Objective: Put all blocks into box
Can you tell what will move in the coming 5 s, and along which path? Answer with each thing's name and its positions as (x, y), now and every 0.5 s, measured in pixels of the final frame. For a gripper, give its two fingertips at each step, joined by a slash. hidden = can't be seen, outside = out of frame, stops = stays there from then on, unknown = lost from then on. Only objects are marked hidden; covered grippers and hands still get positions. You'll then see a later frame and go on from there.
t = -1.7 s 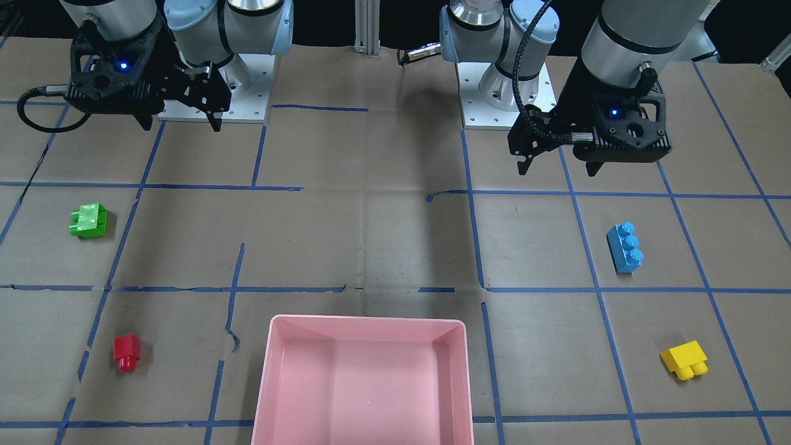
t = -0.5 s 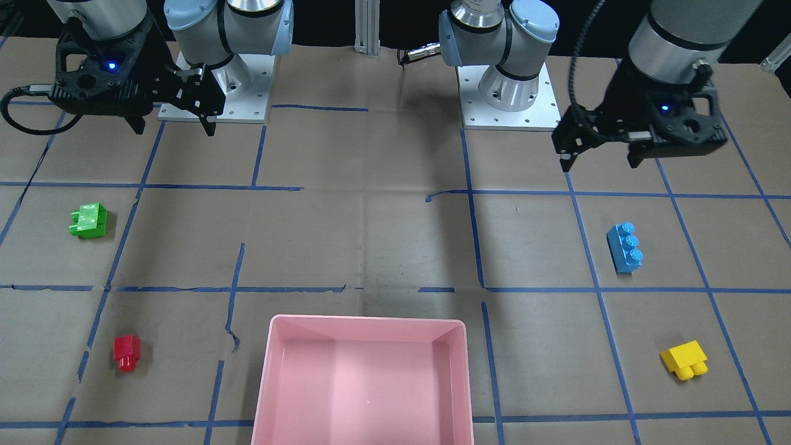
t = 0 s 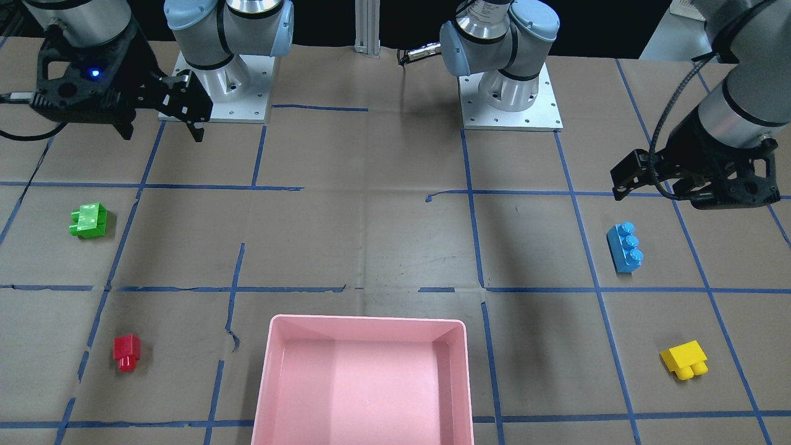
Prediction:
blue block: (625, 247) (625, 249) (625, 250) (625, 252) (611, 274) (595, 299) (579, 323) (522, 352) (456, 383) (419, 400) (420, 399)
green block: (88, 221) (88, 221) (88, 221) (88, 221) (88, 221) (88, 221) (88, 221) (87, 221) (87, 221) (80, 224) (55, 235)
robot's left gripper: (670, 194)/(615, 196) (682, 219)/(633, 217) (661, 227)/(618, 225) (641, 245)/(602, 242) (629, 249)/(611, 248) (639, 256)/(623, 255) (600, 307)/(580, 300) (518, 356)/(497, 346) (438, 383)/(418, 375) (430, 391)/(405, 379) (465, 392)/(413, 369)
robot's right gripper: (195, 140)/(130, 138) (91, 147)/(25, 150) (22, 148)/outside (61, 180)/(8, 194) (92, 217)/(44, 231) (102, 226)/(56, 240) (105, 224)/(60, 237) (115, 217)/(73, 229) (110, 212)/(71, 222) (97, 218)/(75, 223) (68, 228)/(61, 229)

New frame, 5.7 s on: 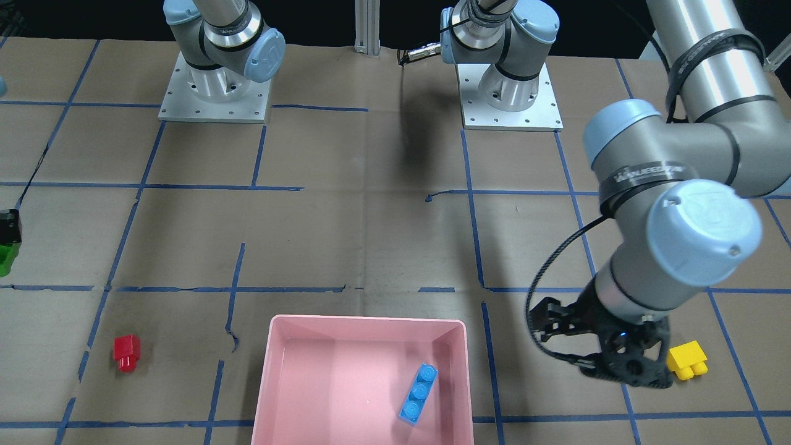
green block: (4, 257) (53, 306) (252, 353) (282, 376) (297, 393) stops
yellow block: (684, 360) (684, 360) (684, 360) (684, 360) (683, 360) (683, 361) (646, 367) (574, 375) (502, 384) (427, 381) (355, 376)
robot's left gripper: (605, 347)/(544, 336) (678, 332)/(621, 315) (709, 349)/(657, 320) (716, 360)/(676, 322) (711, 374)/(676, 334) (701, 377)/(676, 347) (699, 375)/(676, 348) (662, 374)/(633, 344) (540, 388)/(508, 361) (437, 392)/(405, 370) (448, 373)/(399, 343)
robot's right gripper: (12, 255)/(3, 256) (64, 297)/(53, 300) (252, 347)/(243, 349) (325, 368)/(300, 374) (332, 365)/(273, 377) (230, 348)/(161, 353) (121, 346)/(54, 354) (144, 358)/(88, 375) (160, 350)/(109, 369) (157, 350)/(116, 364) (141, 358)/(122, 364)

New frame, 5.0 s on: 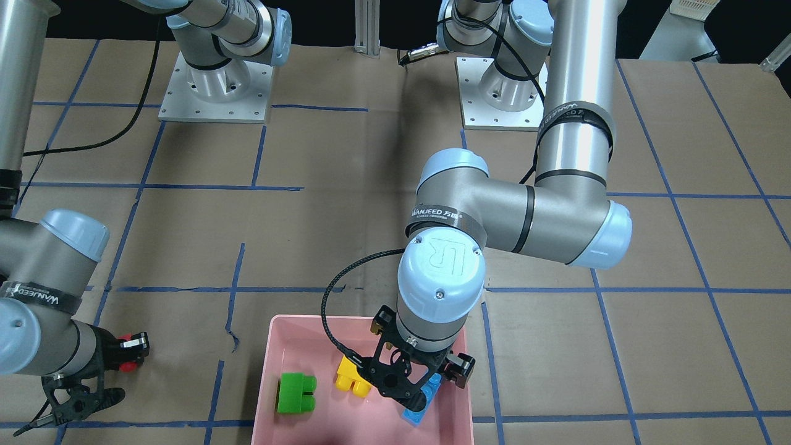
red block: (126, 352) (170, 365) (214, 377) (247, 387) hidden (285, 392) stops
robot's left gripper: (446, 375)/(397, 345) (518, 313)/(462, 288) (584, 230)/(523, 215) (616, 173)/(552, 161) (631, 139)/(567, 132) (628, 126)/(566, 124) (628, 125)/(566, 123) (628, 124)/(566, 123) (627, 124)/(565, 122) (626, 136)/(564, 134) (593, 168)/(531, 166)
robot's right gripper: (142, 358)/(123, 364) (113, 379)/(91, 386) (158, 393)/(132, 397) (282, 386)/(259, 387) (322, 389)/(285, 390) (333, 383)/(276, 384) (355, 367)/(298, 366) (280, 331)/(214, 330) (200, 245)/(131, 245) (213, 173)/(151, 170) (217, 167)/(156, 163)

